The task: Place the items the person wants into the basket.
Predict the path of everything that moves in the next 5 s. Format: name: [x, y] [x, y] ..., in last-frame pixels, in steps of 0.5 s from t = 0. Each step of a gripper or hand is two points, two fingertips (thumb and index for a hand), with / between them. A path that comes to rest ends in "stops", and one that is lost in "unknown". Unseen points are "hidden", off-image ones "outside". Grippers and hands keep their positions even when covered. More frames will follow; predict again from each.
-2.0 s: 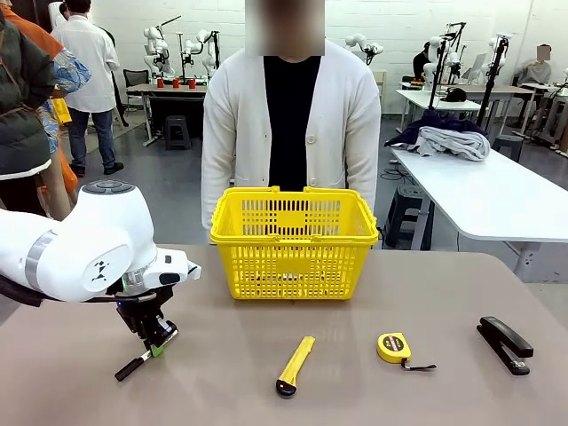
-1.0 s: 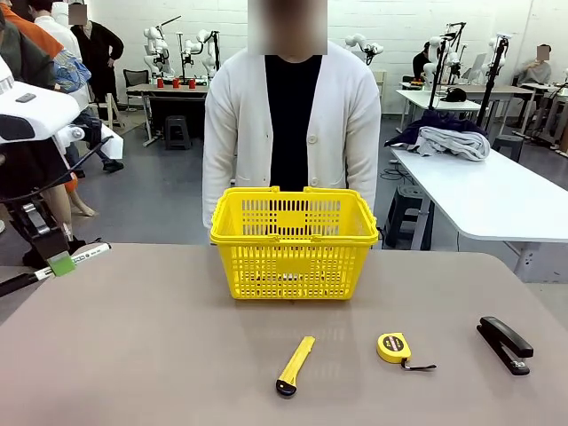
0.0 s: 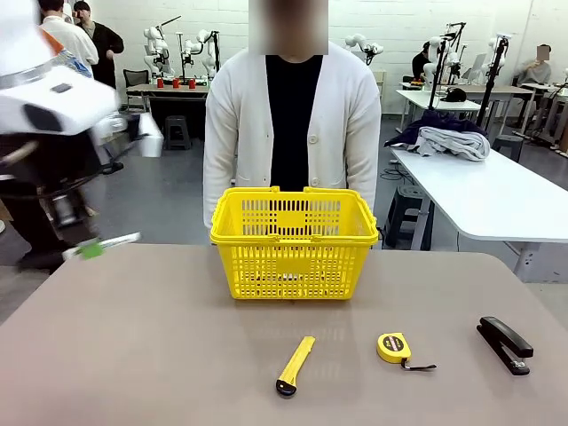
white marker with black cap: [82, 251] [220, 189] [279, 191] [279, 189] [280, 196] [285, 210] [289, 223] [289, 244] [283, 261] [274, 276] [274, 276]
robot's left gripper: [99, 250]/[98, 245] [232, 190]/[233, 186] [285, 195]/[286, 192] [285, 193]/[285, 190] [285, 195]/[286, 193] [292, 215]/[292, 213] [295, 227]/[295, 225] [295, 245]/[295, 243] [292, 251]/[295, 237] [291, 249]/[294, 234] [295, 234]/[298, 218]

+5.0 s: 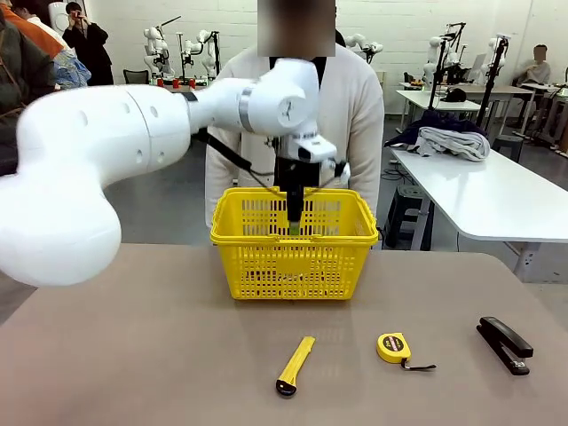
robot's left gripper: [295, 234]/[298, 218] [252, 163]/[263, 147] [183, 191]/[190, 167] [170, 200]/[170, 178] [174, 202]/[175, 180] [172, 201]/[174, 179] [30, 160]/[53, 144] outside outside outside outside

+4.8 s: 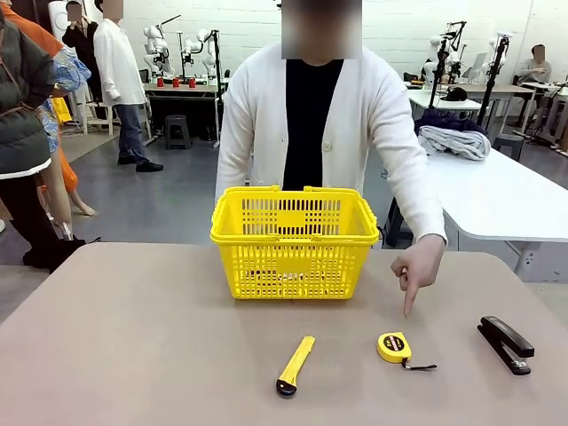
person's hand: [399, 275]/[406, 316] [395, 280]/[402, 321] [393, 273]/[400, 312] [391, 272]/[399, 311] [390, 271]/[397, 309] [389, 270]/[396, 308] [389, 270]/[396, 308] [390, 269]/[396, 307] [392, 267]/[398, 304] [393, 264]/[400, 301] outside
robot's right gripper: outside outside outside outside outside [510, 259]/[475, 276] [488, 272]/[450, 289] [491, 270]/[454, 286] [473, 317]/[430, 331] [427, 342]/[385, 355] [410, 338]/[371, 351]

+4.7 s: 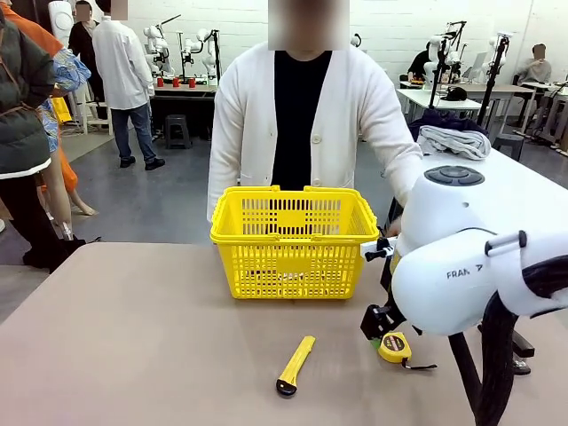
yellow tape measure: [394, 348] [394, 348] [394, 348] [393, 346] [389, 341] [397, 317] [421, 266] [432, 243] [415, 235] [323, 207] [297, 200]
robot's right gripper: [416, 333]/[375, 346] [409, 344]/[370, 357] [411, 347]/[373, 359] [400, 354]/[386, 358] [397, 352]/[386, 356] [402, 314]/[375, 324] [444, 246]/[413, 255] [445, 241]/[414, 250] [432, 229]/[402, 238] [324, 202]/[301, 208] [298, 200]/[277, 207]

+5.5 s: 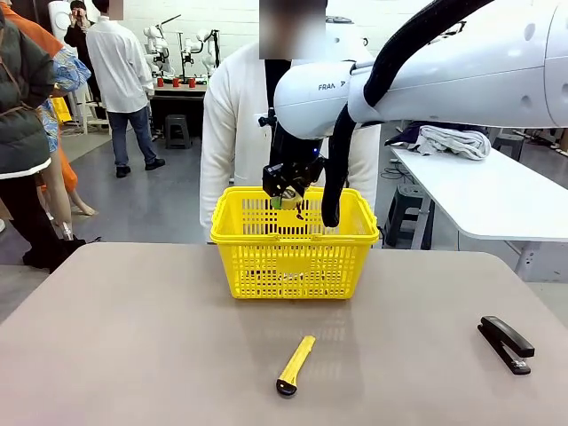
yellow tape measure: [288, 198] [293, 211] [294, 237] [295, 247] [299, 272] [300, 279] stops
robot's right gripper: [297, 200]/[276, 207] [301, 210]/[280, 217] [303, 240]/[283, 247] [308, 250]/[286, 257] [310, 241]/[281, 251] [314, 218]/[284, 226] [401, 152]/[367, 155] [488, 218]/[452, 224] [500, 241]/[464, 246] [499, 237]/[463, 242] outside/[562, 201]

